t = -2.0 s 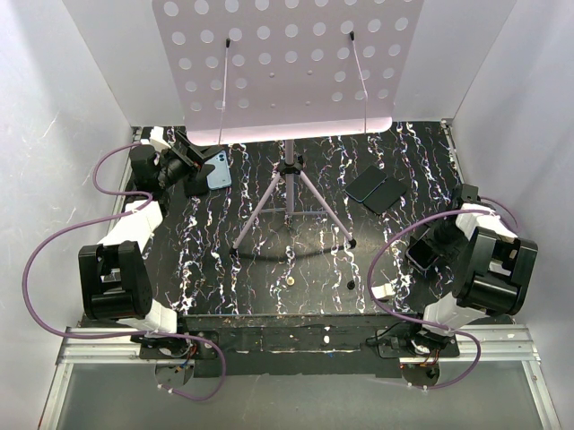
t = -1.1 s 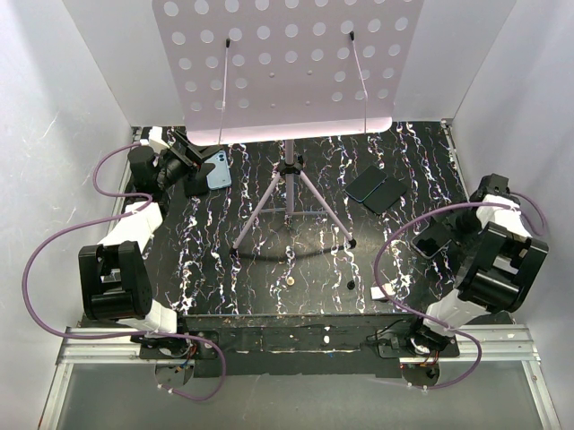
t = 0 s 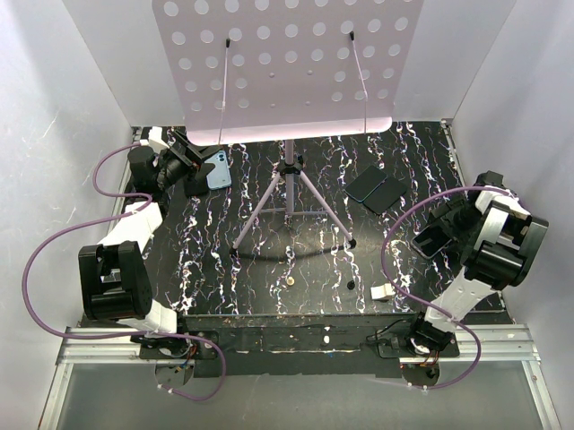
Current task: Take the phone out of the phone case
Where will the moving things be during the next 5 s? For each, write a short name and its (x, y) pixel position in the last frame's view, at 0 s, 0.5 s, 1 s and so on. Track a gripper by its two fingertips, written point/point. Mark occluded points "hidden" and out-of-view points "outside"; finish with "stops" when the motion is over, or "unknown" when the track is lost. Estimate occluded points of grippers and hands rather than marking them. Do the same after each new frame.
black-screen phone: (435, 237) (433, 235) (431, 232) (430, 232) (430, 231) (415, 226) (399, 221) (367, 226) (327, 250) (308, 252) (290, 250)
clear phone case: (435, 237) (433, 235) (431, 232) (430, 232) (430, 231) (415, 226) (399, 221) (367, 226) (327, 250) (308, 252) (290, 250)
robot's left gripper: (214, 164)/(220, 145) (214, 165)/(220, 146) (214, 165)/(220, 146) (213, 165)/(219, 146) (212, 165)/(218, 145) (218, 169)/(227, 151) (229, 176)/(248, 165) (274, 222)/(287, 222) (292, 228)/(306, 226) (295, 232)/(306, 231) (291, 237)/(293, 237)
robot's right gripper: (429, 226)/(445, 249) (428, 228)/(446, 248) (422, 221)/(439, 243) (421, 221)/(439, 243) (420, 226)/(438, 242) (414, 229)/(434, 244) (409, 213)/(430, 226) (354, 227)/(374, 227) (314, 256)/(331, 250) (294, 258)/(312, 249) (294, 252)/(314, 243)

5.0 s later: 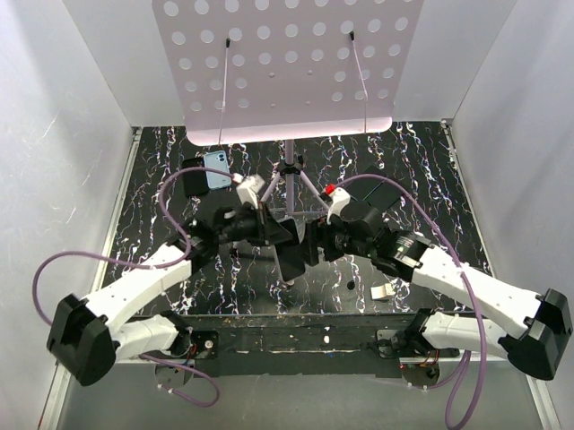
black-screen phone: (289, 250) (283, 242) (283, 244) (276, 247) (266, 244) (269, 238) (270, 235) (267, 237) stops
clear phone case: (289, 250) (283, 242) (283, 244) (276, 247) (266, 244) (269, 238) (270, 235) (267, 237) stops
robot's left gripper: (289, 234)/(291, 234) (286, 227)/(287, 227) (287, 229)/(287, 229) (287, 231)/(287, 231) (287, 229)/(286, 228) (280, 219)/(280, 219) (282, 216)/(282, 215) (281, 218)/(280, 218) stops
robot's right gripper: (294, 253)/(315, 244) (301, 270)/(306, 265) (297, 276)/(297, 274) (291, 280)/(291, 280) (280, 251)/(280, 251) (292, 270)/(298, 262) (279, 276)/(280, 271) (275, 276)/(275, 270) (272, 273)/(271, 265) (274, 278)/(273, 270) (272, 276)/(272, 276)

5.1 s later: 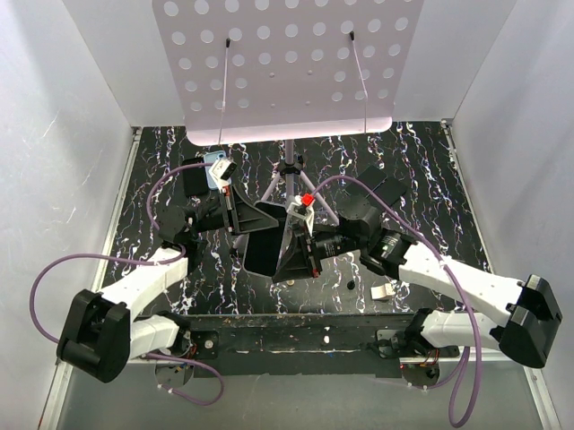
black-screen phone: (265, 239) (259, 244) (258, 241) (257, 237) (257, 234) (257, 231) (259, 225) (279, 212) (287, 209) stops
clear phone case: (265, 239) (259, 244) (258, 241) (257, 237) (257, 234) (257, 231) (259, 225) (279, 212) (287, 209) (287, 210) (284, 203)
robot's left gripper: (281, 222)/(280, 222) (276, 226)/(275, 226) (273, 211)/(271, 211) (264, 215)/(263, 214) (267, 214)/(266, 213) (268, 212)/(267, 211) (267, 213)/(264, 210) (281, 224)/(270, 220) (280, 229)/(270, 231) (278, 232)/(266, 239) (276, 231)/(271, 237)
robot's right gripper: (272, 275)/(272, 275) (264, 278)/(264, 278) (277, 250)/(277, 250) (299, 245)/(306, 242) (273, 259)/(276, 257) (267, 260)/(270, 258) (263, 253)/(263, 253) (285, 239)/(285, 239) (293, 238)/(293, 238) stops

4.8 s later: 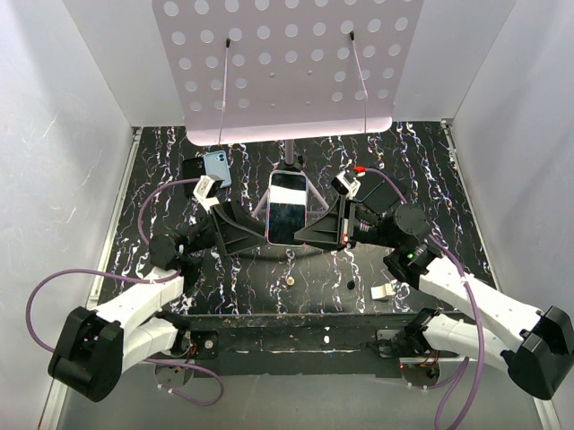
black-screen phone: (287, 208) (287, 209) (342, 220) (373, 227) (377, 228) (395, 224) (411, 219) (408, 215) (404, 212) stops
clear phone case: (286, 208) (281, 195) (214, 210) (167, 191) (173, 178) (177, 180) stops
robot's left gripper: (277, 233)/(268, 238) (272, 216)/(272, 216) (204, 232)/(206, 231) (161, 194)/(163, 193) (171, 187)/(172, 186) (161, 198)/(182, 182) (180, 196)/(200, 176) (200, 196)/(217, 177) (203, 195)/(219, 176) (207, 197)/(223, 178) (218, 213)/(239, 199)
robot's right gripper: (293, 236)/(293, 236) (293, 236)/(293, 236) (355, 246)/(355, 246) (370, 255)/(370, 255) (376, 256)/(376, 256) (379, 245)/(379, 245) (404, 229)/(404, 229) (400, 220)/(400, 220) (395, 216)/(395, 217) (402, 208)/(416, 226) (375, 239)/(398, 251)

